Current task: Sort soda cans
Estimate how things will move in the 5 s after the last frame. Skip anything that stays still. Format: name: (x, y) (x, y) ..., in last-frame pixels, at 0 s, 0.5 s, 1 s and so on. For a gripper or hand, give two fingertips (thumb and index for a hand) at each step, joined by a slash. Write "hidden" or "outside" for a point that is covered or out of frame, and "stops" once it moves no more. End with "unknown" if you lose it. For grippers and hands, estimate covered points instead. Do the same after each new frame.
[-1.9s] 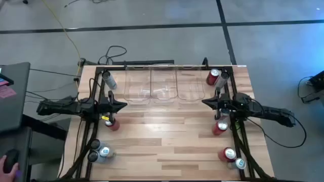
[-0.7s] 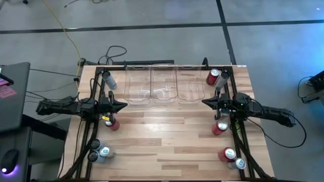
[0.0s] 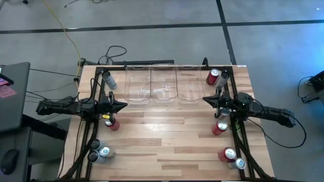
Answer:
robot's left gripper: (128, 105)/(128, 105) (124, 97)/(124, 98) (116, 83)/(119, 90) (116, 74)/(122, 82) (104, 67)/(113, 71) (102, 69)/(111, 72) (101, 69)/(112, 73) (101, 71)/(114, 75) (100, 72)/(113, 77) (102, 75)/(114, 79) (104, 73)/(115, 77)
robot's right gripper: (203, 98)/(203, 97) (212, 91)/(212, 90) (212, 87)/(213, 83) (201, 81)/(206, 71) (194, 80)/(200, 71) (191, 82)/(197, 72) (190, 83)/(196, 73) (190, 86)/(195, 76) stops

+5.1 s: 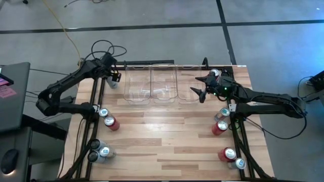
slim grey can with black top: (110, 80) (111, 80) (111, 80) (113, 77) (116, 74) (121, 73) (128, 72) (134, 71) stops
robot's left gripper: (104, 73)/(115, 76) (107, 74)/(115, 77) (106, 75)/(114, 78) (105, 76)/(113, 79) (108, 69)/(117, 72) (120, 66)/(128, 71) (129, 66)/(135, 72) (130, 65)/(136, 70) (130, 64)/(137, 70) (128, 63)/(135, 69) (118, 68)/(126, 75)

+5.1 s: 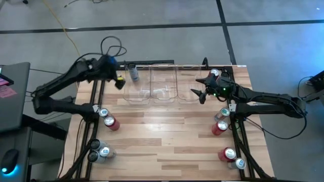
robot's left gripper: (116, 73)/(124, 80) (111, 95)/(118, 103) (105, 124)/(113, 132) (94, 137)/(104, 142) (93, 138)/(103, 143) (94, 138)/(104, 143) (90, 139)/(102, 146) (90, 138)/(101, 145) (91, 138)/(99, 144) (91, 134)/(99, 139) (99, 128)/(107, 134)

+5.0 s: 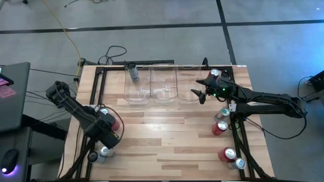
slim grey can with black top: (102, 143) hidden hidden hidden hidden (132, 113) (135, 85) (138, 84) (144, 77) (144, 74) (143, 73)
robot's left gripper: (99, 128)/(107, 134) (102, 125)/(109, 131) (105, 123)/(112, 129) (110, 122)/(116, 128) (116, 117)/(123, 123) (122, 104)/(129, 110) (124, 78)/(132, 83) (133, 76)/(139, 82) (142, 69)/(145, 76) (143, 65)/(146, 72) (141, 64)/(144, 71)

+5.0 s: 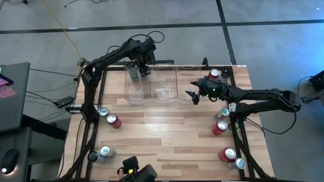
human hand: (127, 176)/(121, 170) (128, 175)/(123, 168) (120, 178)/(111, 173) outside outside outside outside outside outside outside outside
robot's left gripper: (141, 64)/(144, 71) (143, 62)/(147, 70) (135, 59)/(139, 67) (132, 58)/(138, 67) (123, 70)/(130, 79) (113, 100)/(118, 109) (100, 127)/(106, 135) (89, 150)/(97, 157) (89, 150)/(99, 156) (89, 153)/(100, 160) (90, 151)/(100, 160)
robot's right gripper: (185, 91)/(190, 83) (185, 91)/(190, 83) (185, 91)/(190, 83) (185, 91)/(190, 83) (185, 94)/(190, 85) stops

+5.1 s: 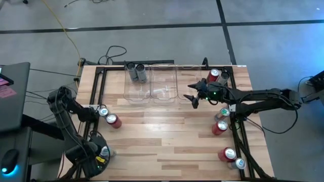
slim grey can with black top: hidden hidden hidden hidden (115, 132) (126, 110) (129, 92) (130, 80) (131, 82) (132, 84) (133, 85)
silver can with blue-marked lid: (108, 152) (109, 151) (109, 151) (119, 147) (126, 144) stops
robot's left gripper: (90, 151)/(99, 160) (90, 152)/(97, 159) (86, 148)/(93, 155) (92, 137)/(99, 144) (104, 127)/(110, 134) (114, 107)/(122, 112) (118, 86)/(126, 90) (123, 77)/(130, 81) (127, 80)/(133, 86) (127, 78)/(134, 85) (124, 72)/(131, 79)

